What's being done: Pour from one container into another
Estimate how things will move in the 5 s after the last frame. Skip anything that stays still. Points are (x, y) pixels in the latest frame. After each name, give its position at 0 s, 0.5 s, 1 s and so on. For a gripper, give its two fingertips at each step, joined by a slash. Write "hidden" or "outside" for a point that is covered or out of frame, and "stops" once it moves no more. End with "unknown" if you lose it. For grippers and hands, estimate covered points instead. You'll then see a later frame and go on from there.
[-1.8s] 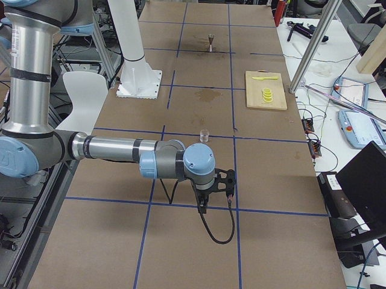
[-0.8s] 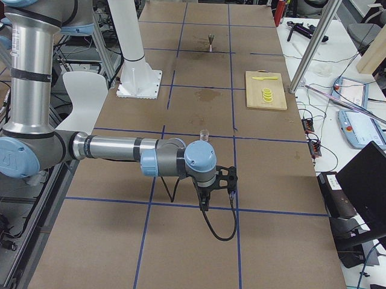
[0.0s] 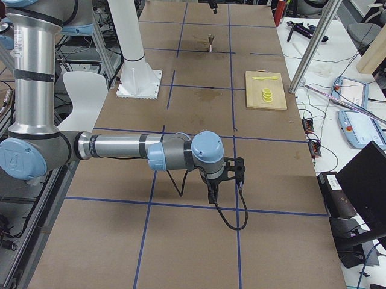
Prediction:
robot's left gripper: (217, 10)/(217, 15) (206, 22)/(207, 28) (201, 31)/(203, 37) (204, 36)/(207, 42) (207, 41)/(210, 48) (208, 43)/(210, 50) (210, 42)/(212, 48) (211, 42)/(214, 49) (213, 43)/(215, 48) (215, 43)/(217, 47) (216, 45)/(217, 46)
robot's right gripper: (215, 176)/(215, 198) (214, 176)/(214, 198) (216, 172)/(215, 194) (218, 166)/(216, 188) stops

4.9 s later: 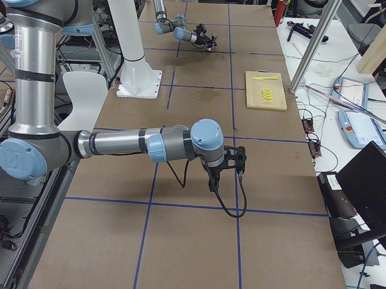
steel double-cone jigger: (212, 43) (213, 40) (215, 37) (218, 37) (220, 39) (220, 43) (219, 44) stops
robot's left gripper: (216, 45)/(216, 46) (217, 42)/(218, 43) (219, 41)/(219, 42) (223, 41)/(222, 42) (224, 46)/(224, 47) (225, 48)/(224, 50) (224, 50)/(223, 51) stops
robot's right gripper: (218, 165)/(216, 187) (219, 162)/(217, 184) (220, 138)/(219, 158) (220, 116)/(218, 133) (217, 108)/(215, 124) (213, 103)/(211, 118) (202, 112)/(202, 126) (201, 120)/(202, 133) (201, 124)/(202, 137) (203, 127)/(205, 139) (205, 129)/(206, 140)

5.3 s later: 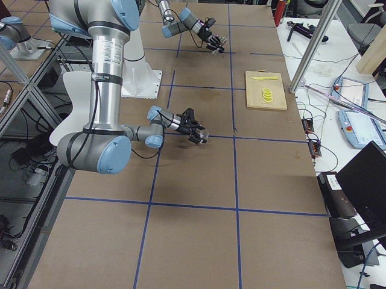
small clear glass cup: (204, 136) (204, 136) (204, 136) (204, 134) (204, 129) (204, 125) (210, 109) (217, 93) (218, 80) (219, 70) (220, 68)
steel double-cone jigger: (219, 46) (219, 46) (219, 46) (219, 46) (219, 47) (219, 47) (216, 53) (214, 60) (211, 65) (209, 69) (209, 70)
robot's left gripper: (224, 52)/(223, 54) (224, 52)/(222, 54) (224, 52)/(222, 54) (224, 53)/(222, 54) (224, 53)/(222, 55) (224, 53)/(222, 55) (222, 60)/(220, 62) (217, 66)/(215, 67) (215, 74)/(213, 76) (213, 78)/(210, 79) (212, 78)/(210, 79)
robot's right gripper: (205, 131)/(207, 142) (205, 131)/(207, 142) (205, 132)/(207, 142) (206, 133)/(207, 142) (207, 135)/(208, 141) (206, 125)/(208, 131) (211, 110)/(214, 115) (218, 94)/(223, 98) (218, 76)/(224, 79) (218, 71)/(225, 73) (218, 70)/(225, 71)

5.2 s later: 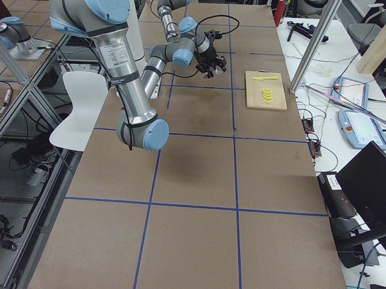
small clear glass cup: (220, 67) (219, 66) (218, 66) (219, 65) (222, 64) (221, 63) (220, 61) (220, 60) (220, 58) stops
robot's right gripper: (218, 71)/(224, 72) (216, 71)/(223, 70) (216, 69)/(223, 67) (219, 69)/(226, 65) (221, 68)/(228, 64) (220, 67)/(227, 62) (220, 67)/(226, 62) (220, 65)/(226, 59) (219, 63)/(225, 57) stops

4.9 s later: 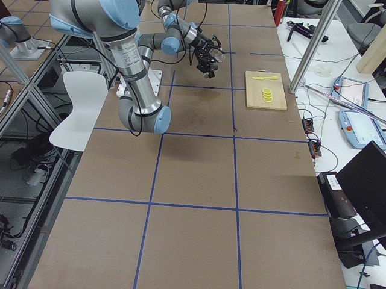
small clear glass cup: (218, 56) (218, 55) (218, 54) (219, 57) (218, 64) (216, 77) (214, 90) (214, 101) (215, 110) (216, 118) (216, 119)
steel double-cone jigger: (209, 70) (210, 70) (210, 69) (211, 67) (214, 62) (218, 49) (222, 35) (222, 29) (218, 29) (213, 29) (211, 33)
robot's left gripper: (214, 78)/(211, 79) (214, 78)/(212, 79) (215, 78)/(212, 79) (215, 77)/(213, 78) (217, 73)/(215, 73) (223, 59)/(221, 60) (229, 42)/(228, 43) (230, 27)/(230, 28) (227, 25)/(227, 26) (219, 31)/(219, 32) (215, 37)/(215, 38)
robot's right gripper: (219, 62)/(224, 54) (218, 60)/(223, 53) (219, 58)/(224, 52) (219, 59)/(225, 55) (218, 65)/(223, 66) (216, 80)/(220, 84) (215, 89)/(217, 95) (216, 102)/(216, 109) (217, 110)/(217, 117) (220, 116)/(219, 124) (221, 119)/(220, 126)

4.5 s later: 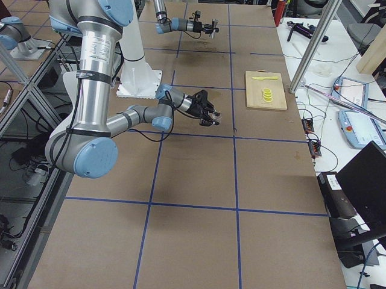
small clear glass cup: (216, 118) (216, 119) (217, 121) (217, 122) (217, 122) (217, 122) (217, 122) (217, 122) (216, 122) (215, 124) (212, 128)
steel double-cone jigger: (213, 29) (211, 33) (209, 36) (207, 40) (207, 42) stops
robot's left gripper: (219, 31)/(219, 32) (215, 37)/(215, 38) (213, 41)/(213, 42) (212, 42)/(212, 43) (212, 42)/(212, 44) (212, 41)/(212, 45) (210, 41)/(209, 48) (209, 39)/(207, 46) (207, 39)/(205, 45) (203, 39)/(200, 45) (199, 36)/(195, 41)
robot's right gripper: (220, 116)/(219, 124) (221, 118)/(220, 126) (221, 120)/(220, 128) (221, 120)/(220, 128) (221, 120)/(220, 128) (221, 120)/(220, 128) (221, 120)/(220, 128) (221, 120)/(220, 128) (220, 122)/(220, 130) (220, 122)/(219, 130) (217, 126)/(217, 133)

